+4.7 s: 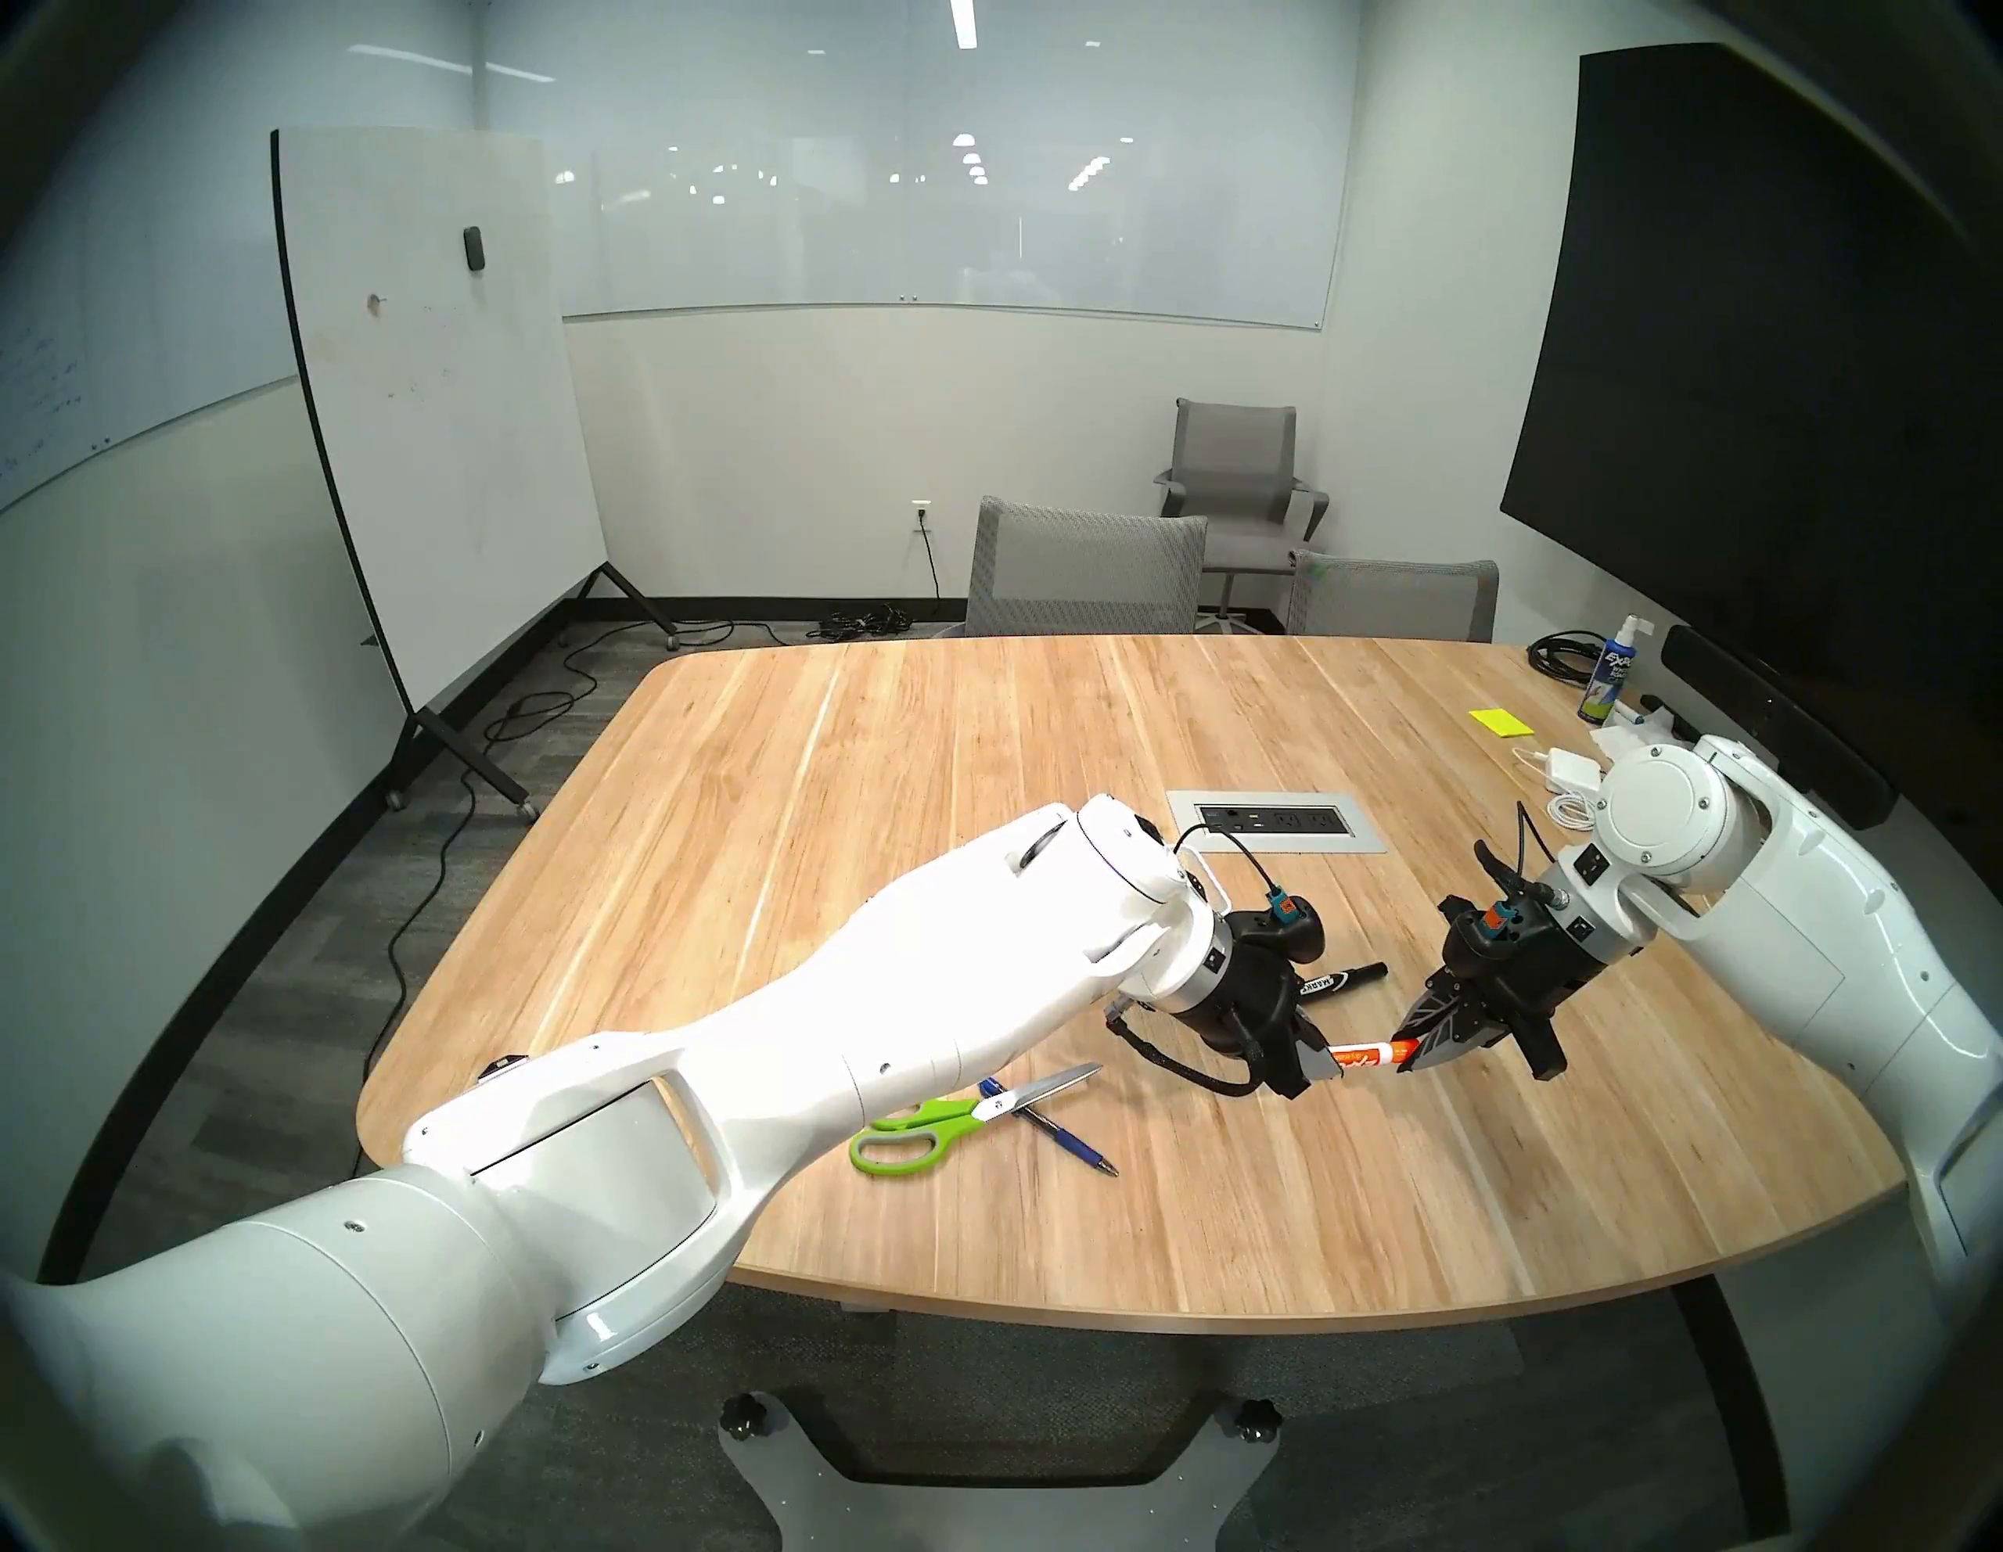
orange marker: (1346, 1058) (1347, 1056) (1348, 1055) (1345, 1044) (1334, 1017) (1323, 991) (1306, 977) (1288, 966) (1275, 953) (1284, 936) (1290, 929)
robot's left gripper: (1327, 1046)/(1343, 1073) (1330, 1050)/(1340, 1066) (1330, 1046)/(1339, 1062) (1334, 1046)/(1343, 1062) (1309, 1037)/(1318, 1053) (1297, 998)/(1307, 1015) (1250, 972)/(1262, 988) (1237, 974)/(1251, 989) (1241, 966)/(1256, 981) (1249, 951)/(1264, 966) (1256, 948)/(1271, 962)
robot's right gripper: (1400, 1046)/(1404, 1055) (1401, 1046)/(1405, 1055) (1377, 1013)/(1411, 1096) (1374, 1016)/(1405, 1099) (1371, 1001)/(1397, 1082) (1376, 976)/(1397, 1052) (1391, 980)/(1392, 988) (1378, 955)/(1378, 958) (1361, 944)/(1361, 947) (1349, 942)/(1349, 944) (1340, 926)/(1340, 928)

